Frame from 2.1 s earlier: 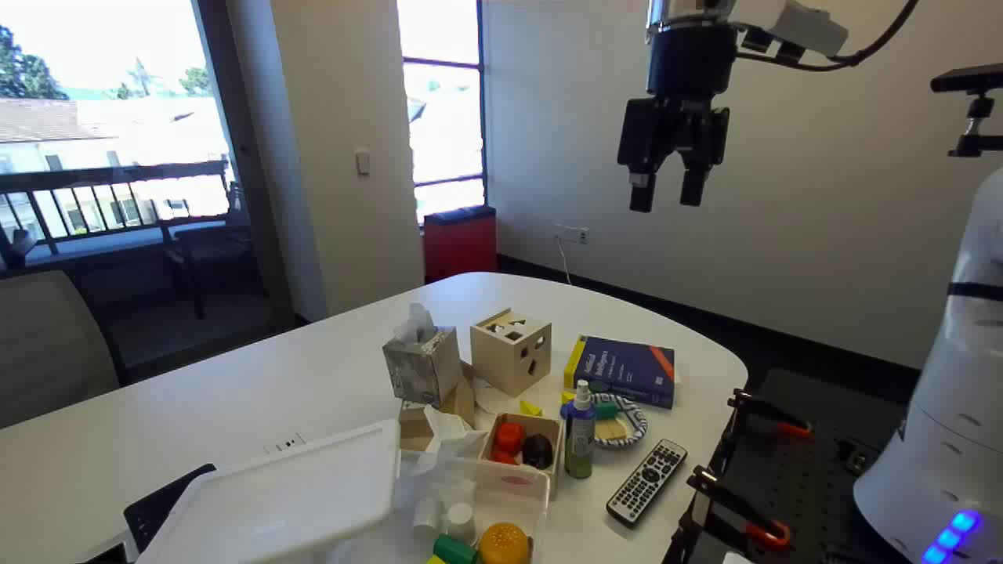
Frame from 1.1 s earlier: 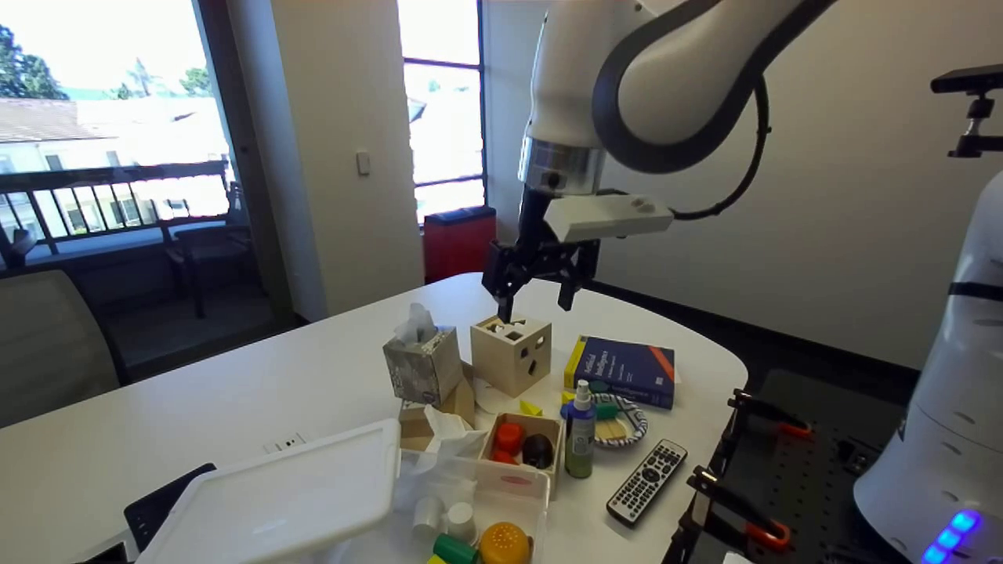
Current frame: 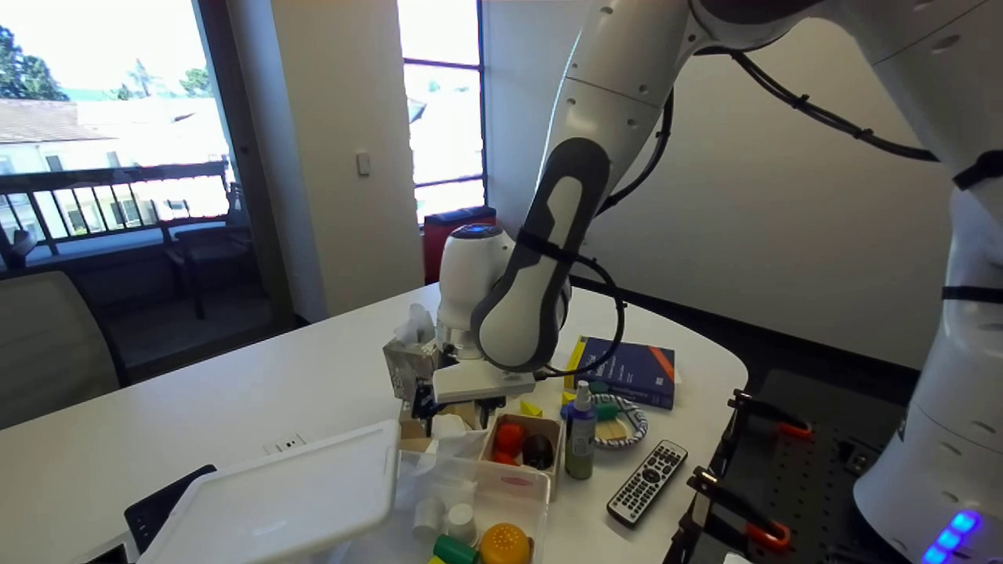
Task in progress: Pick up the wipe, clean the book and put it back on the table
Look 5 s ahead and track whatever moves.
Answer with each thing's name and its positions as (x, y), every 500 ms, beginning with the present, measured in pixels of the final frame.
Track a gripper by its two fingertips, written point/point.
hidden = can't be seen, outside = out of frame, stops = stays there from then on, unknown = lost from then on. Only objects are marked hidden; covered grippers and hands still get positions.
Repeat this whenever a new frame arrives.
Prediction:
white wipe: (440, 450) (439, 457) (438, 462) (440, 462) (439, 417) (456, 335) (516, 277) (559, 278) (581, 307) (581, 327) (582, 348)
gripper: (481, 423)/(431, 431) (463, 435)/(427, 440) (458, 443)/(450, 444) (454, 445)/(453, 445) (439, 380)/(438, 380) (456, 293)/(455, 293) (524, 232)/(523, 232) (569, 243)/(568, 243) (588, 273)/(588, 273) (582, 292)/(582, 292) (579, 319)/(579, 319)

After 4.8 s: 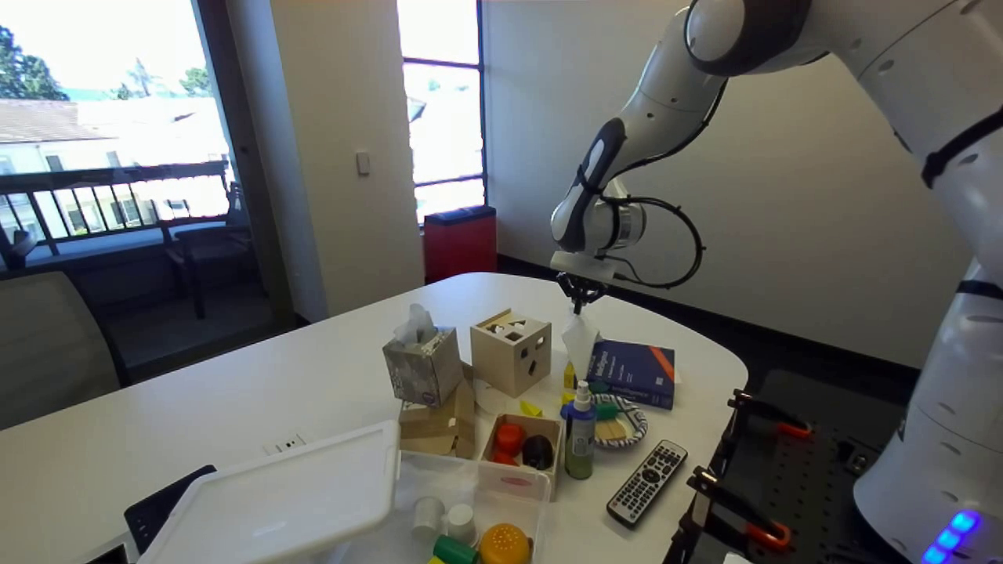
white wipe: (580, 343) (586, 355) (591, 367) (573, 374) (588, 363) (604, 356) (608, 369) (599, 370) (609, 372) (618, 373) (620, 376)
gripper: (579, 310)/(578, 310) (589, 331)/(588, 331) (596, 357)/(596, 357) (579, 364)/(579, 364) (591, 345)/(590, 344) (617, 341)/(616, 341) (619, 361)/(618, 361) (606, 357)/(606, 357) (630, 344)/(630, 344) (643, 355)/(643, 355) (631, 369)/(631, 369)

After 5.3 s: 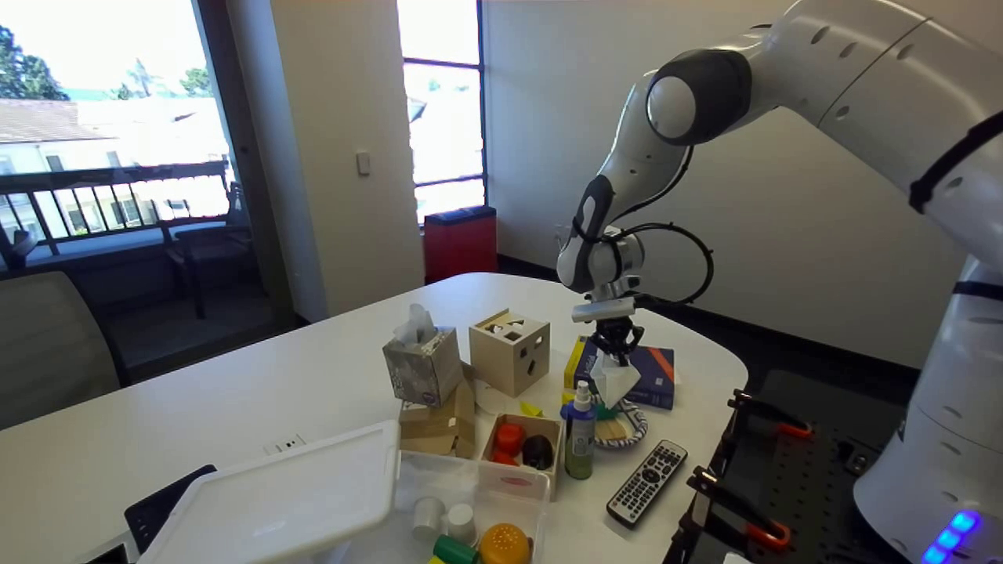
white wipe: (614, 379) (630, 368) (648, 370) (650, 380) (646, 375) (650, 370) (639, 371) (611, 368) (595, 365) (611, 364) (602, 359)
gripper: (626, 368)/(625, 368) (641, 350)/(641, 350) (664, 352)/(663, 352) (661, 367)/(660, 367) (654, 362)/(653, 362) (669, 349)/(669, 349) (648, 364)/(648, 364) (604, 364)/(603, 364) (608, 345)/(607, 345) (630, 347)/(629, 347) (606, 335)/(606, 335)

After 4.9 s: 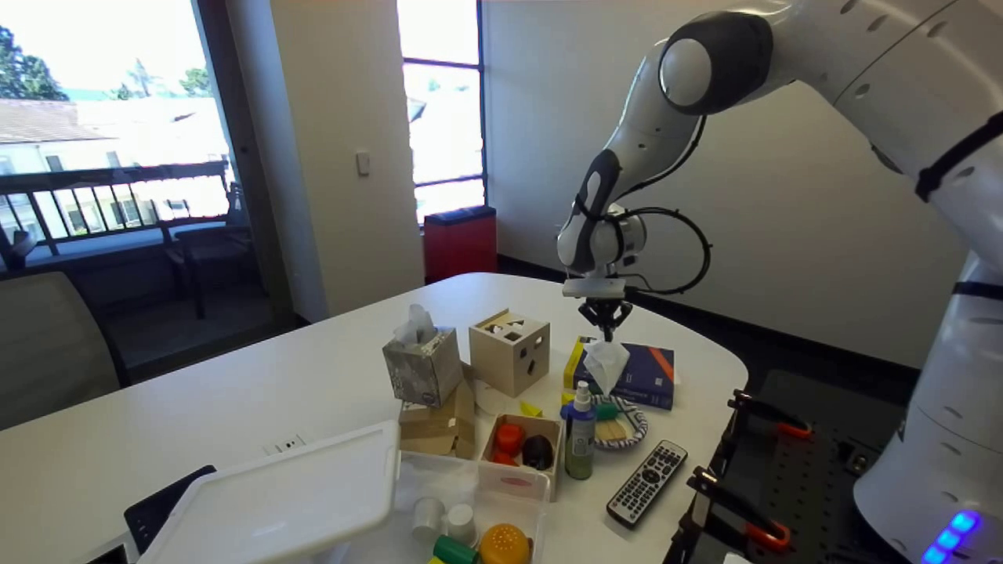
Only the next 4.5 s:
white wipe: (607, 363) (570, 329) (499, 322) (423, 396) (429, 408) (435, 416) (447, 451) (447, 467) stops
gripper: (610, 339)/(610, 339) (577, 299)/(577, 299) (503, 275)/(502, 275) (433, 345)/(433, 345) (429, 362)/(429, 362) (444, 370)/(443, 370) (451, 418)/(451, 418) (452, 447)/(452, 447) (464, 451)/(445, 455) (466, 409)/(420, 415)

